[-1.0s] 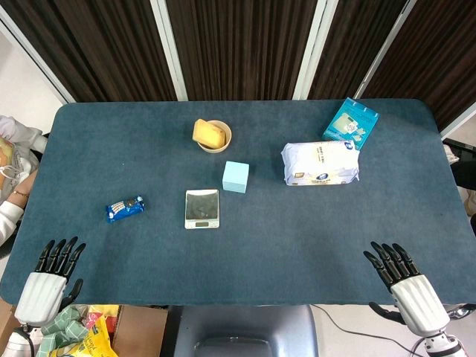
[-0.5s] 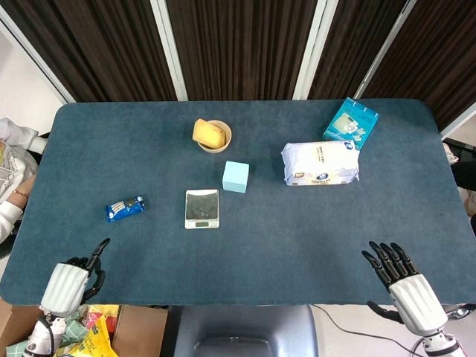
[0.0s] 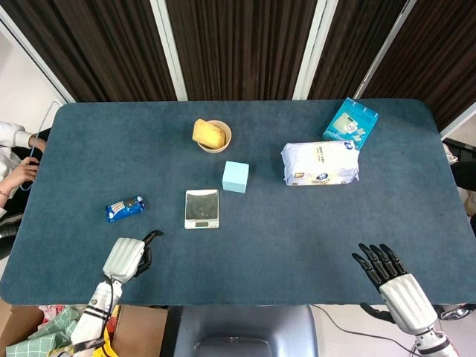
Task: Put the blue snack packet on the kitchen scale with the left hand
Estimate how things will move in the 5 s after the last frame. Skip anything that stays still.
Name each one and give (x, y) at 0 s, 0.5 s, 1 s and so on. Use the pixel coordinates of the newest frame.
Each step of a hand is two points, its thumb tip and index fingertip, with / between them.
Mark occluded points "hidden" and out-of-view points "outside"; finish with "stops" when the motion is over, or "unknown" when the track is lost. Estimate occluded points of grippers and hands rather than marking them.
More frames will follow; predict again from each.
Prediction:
left robot hand: (148, 249)/(162, 234) (171, 241)/(181, 226) (176, 240)/(183, 223) (182, 239)/(190, 222) (182, 241)/(191, 225) (182, 240)/(191, 226) (181, 240)/(191, 226) (180, 241)/(190, 226) (188, 237)/(194, 205) (141, 217)/(139, 185) (127, 222)/(125, 194)
human hand on the left: (31, 158)/(39, 161) (11, 172)/(15, 178) (17, 174)/(22, 182) stops
human hand on the right: (40, 146)/(47, 150) (8, 143)/(16, 146) (6, 143)/(13, 141) stops

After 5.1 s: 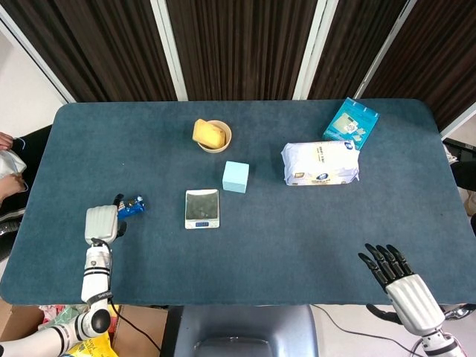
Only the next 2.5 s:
blue snack packet: (125, 209) (126, 209) (156, 202) (187, 199) (195, 199) (195, 200)
left robot hand: (124, 222)/(122, 196) (127, 217)/(124, 197) (157, 210)/(156, 191) (186, 208)/(187, 189) (193, 210)/(194, 186) (194, 211)/(196, 181)
right robot hand: (366, 306)/(358, 254) (368, 304)/(362, 253) (368, 306)/(361, 255) (371, 308)/(364, 255) (373, 306)/(368, 254) (373, 305)/(368, 253)
human hand on the left: (18, 174)/(24, 182) (18, 175)/(24, 182) (21, 173)/(28, 180) (28, 172)/(34, 176) (33, 173)/(39, 173) (35, 173)/(40, 172)
human hand on the right: (6, 143)/(13, 139) (6, 143)/(13, 139) (8, 142)/(14, 138) (19, 142)/(26, 140) (33, 139)/(42, 140) (39, 137)/(48, 137)

